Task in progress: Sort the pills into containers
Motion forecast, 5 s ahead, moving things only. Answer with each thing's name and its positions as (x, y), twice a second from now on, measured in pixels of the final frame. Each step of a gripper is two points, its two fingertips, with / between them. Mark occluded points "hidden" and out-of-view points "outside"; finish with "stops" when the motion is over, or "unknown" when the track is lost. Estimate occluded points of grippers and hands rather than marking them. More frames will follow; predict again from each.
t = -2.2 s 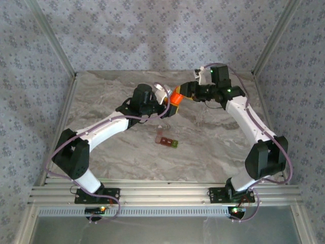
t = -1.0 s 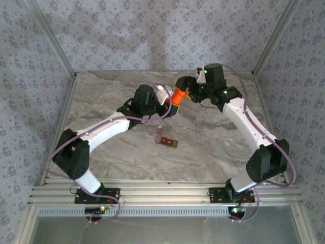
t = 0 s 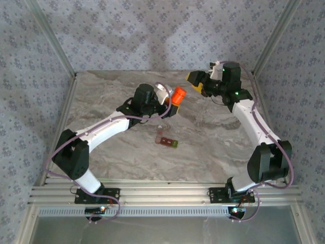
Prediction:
robot's right gripper: (186, 78)/(192, 85) (178, 82)/(186, 91) (176, 87)/(181, 92) (179, 86)/(183, 89) (183, 79)/(190, 87) (175, 86)/(183, 93) (180, 87)/(184, 91) (181, 84)/(185, 88) (175, 85)/(181, 87) (174, 88)/(180, 90) (174, 80)/(182, 86)

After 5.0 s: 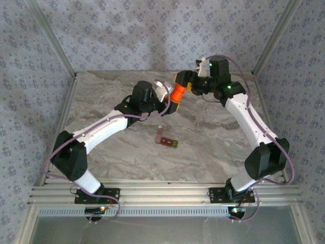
orange pill bottle: (175, 98) (175, 98) (175, 97) (175, 96) (175, 96) (175, 97) (175, 99) (179, 99) (178, 98) (170, 104) (157, 115)
orange bottle cap: (180, 87) (180, 87) (180, 87) (180, 87) (180, 87) (181, 88) (181, 89) (189, 87) (193, 83) (203, 109) (204, 129)
robot's left gripper: (172, 98)/(178, 104) (172, 97)/(178, 103) (172, 98)/(178, 103) (172, 99)/(178, 104) (172, 100)/(178, 105) (172, 99)/(178, 105) (173, 100)/(178, 106) (177, 99)/(182, 105) (175, 100)/(180, 105) (167, 106)/(173, 111) (154, 117)/(160, 122)
robot's right gripper: (174, 80)/(182, 86) (175, 80)/(183, 85) (174, 84)/(182, 88) (177, 86)/(182, 88) (183, 83)/(190, 87) (178, 82)/(189, 88) (176, 87)/(183, 90) (185, 86)/(189, 88) (190, 82)/(194, 84) (199, 110)/(206, 113) (201, 129)/(210, 131)

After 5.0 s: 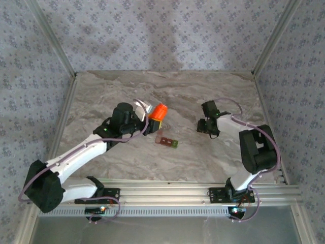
orange pill bottle: (157, 115) (153, 123) (150, 130) (150, 136) (151, 140) (152, 143) stops
robot's left gripper: (154, 117)/(160, 122) (148, 123)/(155, 127) (146, 134)/(153, 137) (144, 142)/(151, 145) (146, 144)/(152, 147) stops
robot's right gripper: (201, 129)/(210, 131) (199, 128)/(212, 130) (187, 123)/(200, 125) (175, 137)/(188, 136) (174, 140)/(187, 140) (174, 141)/(186, 141) stops

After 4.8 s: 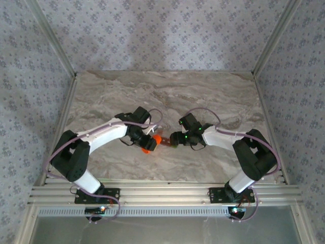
orange pill bottle: (151, 143) (151, 143) (151, 143) (151, 143) (150, 141) (151, 142) (152, 137) (153, 128) (155, 105) (163, 91) (165, 90)
robot's left gripper: (146, 146)/(153, 149) (146, 146)/(153, 148) (145, 145)/(153, 148) (145, 145)/(152, 148) (145, 143)/(152, 146) (145, 144)/(152, 147) (147, 144)/(153, 147) (148, 132)/(154, 136) (152, 104)/(159, 108) (160, 92)/(167, 97) (162, 92)/(169, 98)
robot's right gripper: (172, 142)/(184, 141) (172, 141)/(184, 141) (172, 141)/(184, 141) (172, 141)/(184, 141) (172, 141)/(184, 141) (172, 141)/(184, 141) (172, 138)/(184, 139) (187, 124)/(199, 128) (202, 125)/(214, 129) (200, 127)/(213, 129) (199, 127)/(211, 129)

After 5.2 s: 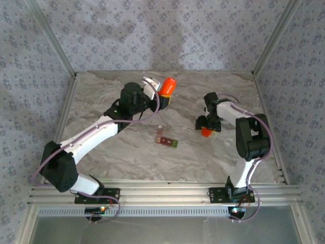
orange pill bottle: (166, 89) (167, 90) (167, 90) (170, 91) (174, 92) (175, 93) (174, 95) (176, 93) (177, 93) (176, 94) (176, 97)
orange bottle cap: (206, 132) (206, 132) (204, 130) (202, 110) (199, 91) (195, 82) (189, 79) (190, 83) (188, 86) (186, 88) (185, 91)
robot's left gripper: (162, 91)/(169, 96) (163, 92)/(170, 97) (163, 92)/(170, 97) (167, 97)/(173, 102) (171, 93)/(177, 99) (171, 93)/(176, 99) (170, 94)/(175, 100) (171, 92)/(176, 99) (173, 92)/(178, 99) (173, 93)/(177, 101) (173, 95)/(175, 103)
robot's right gripper: (199, 130)/(212, 131) (199, 132)/(210, 133) (200, 129)/(208, 130) (200, 92)/(207, 95) (196, 84)/(202, 88) (193, 77)/(198, 81) (187, 77)/(191, 81) (188, 82)/(192, 86) (185, 83)/(189, 86) (185, 85)/(188, 89) (184, 89)/(187, 93)

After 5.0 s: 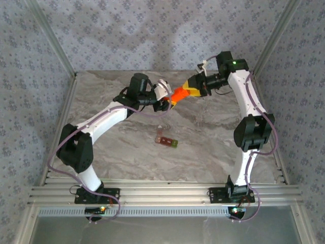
orange pill bottle: (176, 97) (174, 100) (173, 103) (175, 100) (177, 96) (179, 93) (172, 84) (174, 76) (176, 76) stops
orange bottle cap: (185, 91) (183, 95) (181, 99) (183, 95) (185, 91) (185, 86) (176, 73) (177, 64) (179, 65) stops
robot's left gripper: (172, 95)/(175, 103) (171, 97)/(174, 106) (170, 101)/(173, 109) (169, 96)/(172, 104) (173, 93)/(177, 101) (174, 92)/(179, 99) (168, 82)/(175, 88) (172, 76)/(178, 82) (175, 77)/(180, 83) stops
robot's right gripper: (184, 89)/(187, 93) (181, 93)/(185, 97) (179, 96)/(183, 100) (177, 91)/(182, 97) (178, 81)/(186, 91) (194, 69)/(199, 81) (196, 61)/(204, 68) (184, 62)/(195, 63) (176, 60)/(186, 61) (179, 63)/(185, 63) (179, 63)/(184, 64)

